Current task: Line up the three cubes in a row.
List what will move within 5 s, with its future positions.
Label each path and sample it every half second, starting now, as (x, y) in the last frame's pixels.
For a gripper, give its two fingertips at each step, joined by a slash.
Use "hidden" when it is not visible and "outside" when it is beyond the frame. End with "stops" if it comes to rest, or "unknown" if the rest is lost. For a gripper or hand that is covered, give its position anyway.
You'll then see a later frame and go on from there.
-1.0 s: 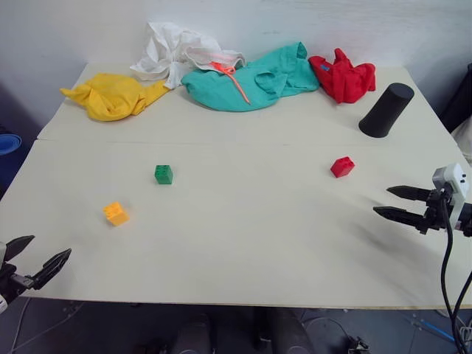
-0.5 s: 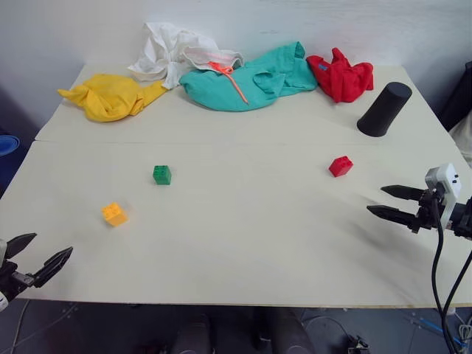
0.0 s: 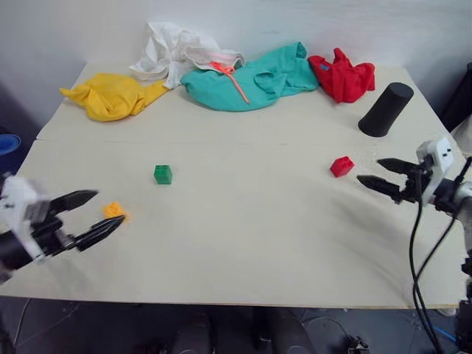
red cube: (341, 167) (341, 163) (340, 163) (284, 243) (285, 250) (287, 250) (291, 251) stops
green cube: (163, 175) (160, 174) (160, 174) (160, 174) (161, 174) (163, 173) (169, 172) (169, 172) (169, 172) (182, 169) (220, 237)
left gripper: (98, 192)/(125, 215) (195, 167)/(207, 206) (203, 169)/(212, 210) (212, 203)/(212, 248) (179, 209)/(185, 247) (97, 204)/(126, 221) (145, 153)/(175, 158) (167, 160)/(190, 169) (165, 165)/(179, 175) (184, 161)/(201, 173) (234, 236)/(231, 253)
right gripper: (376, 161)/(357, 177) (346, 153)/(322, 160) (344, 160)/(324, 164) (271, 236)/(273, 255) (279, 222)/(281, 248) (295, 175)/(296, 212) (283, 167)/(283, 206) (277, 172)/(276, 209) (277, 173)/(275, 209) (285, 192)/(288, 232) (300, 215)/(302, 257)

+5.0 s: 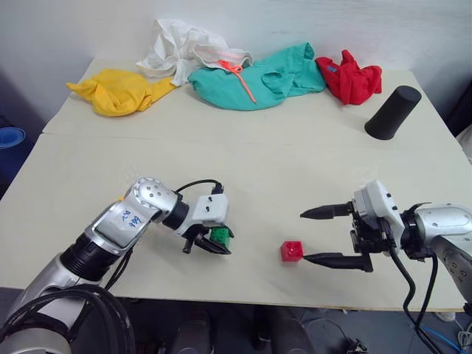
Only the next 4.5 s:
green cube: (220, 237) (220, 238) (216, 243) (213, 245) stops
yellow cube: (122, 208) (122, 208) (121, 209) (118, 210) (118, 210) (118, 210) (115, 208) (126, 217) (137, 226) (145, 233)
left gripper: (234, 236)/(231, 253) (233, 236)/(230, 253) (201, 234)/(204, 254) (129, 220)/(146, 243) (89, 204)/(112, 228) (108, 192)/(122, 217) (121, 201)/(130, 215) (132, 209)/(135, 230) (143, 216)/(139, 245) (135, 218)/(128, 253)
right gripper: (300, 215)/(302, 257) (299, 215)/(301, 257) (294, 207)/(297, 248) (289, 190)/(293, 231) (282, 188)/(291, 228) (285, 195)/(290, 235) (288, 191)/(291, 232) (298, 202)/(302, 243) (308, 212)/(313, 254) (332, 221)/(336, 261)

